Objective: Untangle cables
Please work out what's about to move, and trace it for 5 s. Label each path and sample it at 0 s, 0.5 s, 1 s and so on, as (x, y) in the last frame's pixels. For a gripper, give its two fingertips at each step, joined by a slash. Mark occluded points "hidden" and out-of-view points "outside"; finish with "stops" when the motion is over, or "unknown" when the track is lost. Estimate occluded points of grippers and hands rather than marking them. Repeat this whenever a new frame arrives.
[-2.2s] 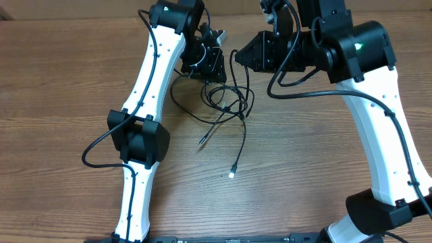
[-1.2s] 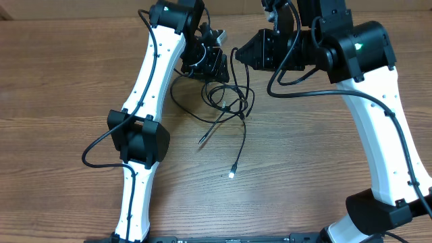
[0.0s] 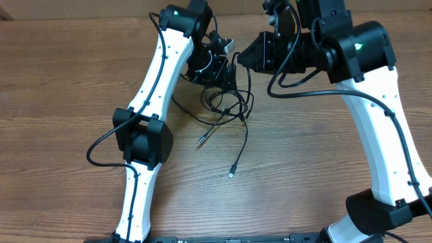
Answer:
tangled black cable bundle: (225, 106) (225, 108) (225, 110) (224, 113) (201, 99) (173, 85) (177, 89) (177, 89) (197, 69) (232, 87) (245, 95)
robot's left gripper: (215, 86)/(236, 89) (214, 88)/(236, 92) (215, 86)/(231, 92) (217, 87)/(217, 87) (180, 38)/(180, 38) (173, 26)/(173, 26) (167, 27)/(167, 27) (163, 26)/(163, 26) (103, 20)/(103, 20) (106, 40)/(121, 35) (178, 52)/(190, 56)
robot's right gripper: (241, 60)/(241, 60) (245, 60)/(245, 60) (250, 63)/(250, 63) (255, 61)/(256, 62) (236, 52)/(257, 57) (212, 67)/(231, 69) (202, 81)/(217, 81) (196, 97)/(203, 96) (251, 37)/(251, 37) (267, 40)/(267, 40) (257, 47)/(257, 47)

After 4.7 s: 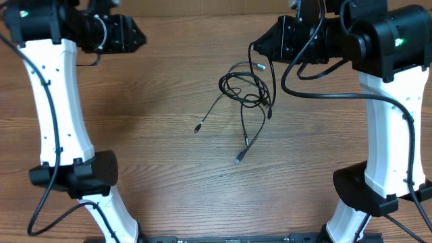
robot's left gripper: (130, 42)/(146, 40) (211, 55)/(219, 64) (247, 65)/(250, 72) (219, 61)/(227, 71) (232, 63)/(237, 74) (243, 70)/(249, 81) (238, 74)/(250, 78) (239, 81)/(253, 79) (241, 83)/(255, 82) (236, 83)/(250, 84) (237, 83)/(251, 86)

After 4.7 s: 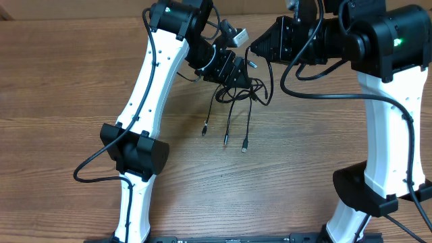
tangled black cable bundle: (242, 93) (242, 93) (241, 93) (240, 93) (239, 93) (237, 92) (229, 120) stops
robot's left gripper: (236, 83)/(250, 85) (237, 83)/(251, 86) (237, 82)/(250, 87) (234, 82)/(248, 88) (233, 81)/(247, 88) (227, 81)/(242, 88) (222, 81)/(239, 89) (221, 81)/(237, 88) (206, 73)/(226, 81) (192, 86)/(212, 91) (197, 89)/(215, 95)
robot's right gripper: (255, 48)/(255, 48) (254, 48)/(254, 48) (254, 49)/(254, 49) (254, 49)/(254, 49) (253, 49)/(253, 49) (253, 49)/(254, 49) (253, 49)/(254, 49) (256, 49)/(256, 49) (272, 48)/(285, 52) (281, 44)/(299, 50) (280, 43)/(300, 50)

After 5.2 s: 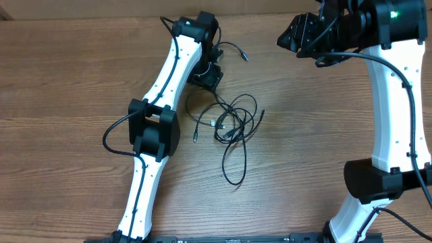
tangled black cable bundle: (229, 122) (229, 122) (229, 122) (229, 122) (229, 120) (227, 119) (226, 119) (224, 111) (220, 99) (202, 89) (162, 86)
robot's left gripper: (196, 85)/(214, 91) (201, 90)/(213, 95) (201, 89)/(212, 95) (204, 99)/(211, 103) (204, 96)/(204, 96) (190, 41)/(190, 41) (182, 55)/(195, 60) (183, 82)/(200, 89) (193, 82)/(193, 82) outside outside
robot's right gripper: (280, 43)/(300, 50) (282, 42)/(301, 49) (282, 42)/(302, 49) (282, 40)/(301, 47) (281, 40)/(301, 46) (279, 40)/(299, 47) (279, 39)/(298, 46) (278, 39)/(298, 46) (278, 34)/(298, 41) (274, 35)/(293, 42) (248, 46)/(267, 49)

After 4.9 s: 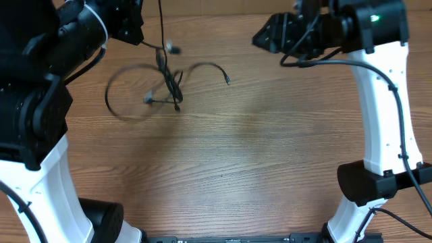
tangled black cable bundle: (161, 84) (174, 98) (147, 82) (141, 81) (141, 83) (150, 91) (180, 92) (228, 85) (240, 76) (225, 99) (224, 97)
robot's left gripper: outside outside outside outside outside outside (100, 6)/(100, 6) (114, 31)/(117, 29) (154, 36)/(163, 34) (204, 53)/(212, 53) (188, 66)/(198, 65)
robot's right gripper: (252, 44)/(272, 48) (214, 77)/(226, 69) (181, 87)/(186, 72) (161, 85)/(162, 84) (171, 74)/(183, 59) (151, 96)/(155, 86) (196, 76)/(196, 76) (241, 64)/(242, 64) (240, 52)/(240, 52) (234, 43)/(243, 50) (273, 39)/(284, 48)

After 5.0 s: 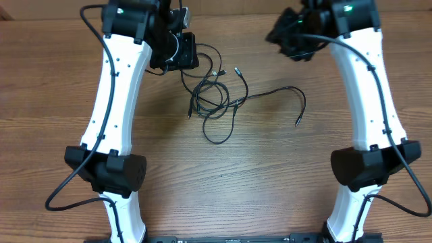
tangled black cable bundle: (224, 97) (224, 97) (224, 97) (225, 97) (225, 97) (225, 97) (223, 86) (222, 72) (221, 55) (213, 59) (219, 65)
robot's left gripper: (188, 66)/(198, 65) (184, 92)/(190, 90) (185, 106)/(189, 104) (193, 101)/(199, 98) (193, 101)/(197, 99) (192, 105)/(195, 103) (191, 112)/(192, 112) (200, 45)/(200, 45) (197, 34)/(197, 34) (191, 37)/(191, 37) (196, 40)/(197, 39)
robot's right gripper: (273, 39)/(284, 48) (285, 39)/(301, 50) (286, 42)/(302, 52) (287, 43)/(303, 53) (287, 43)/(303, 53) (287, 44)/(303, 53) (288, 44)/(303, 53) (265, 42)/(274, 45) (238, 44)/(246, 46) (204, 42)/(217, 49) (201, 31)/(211, 38)

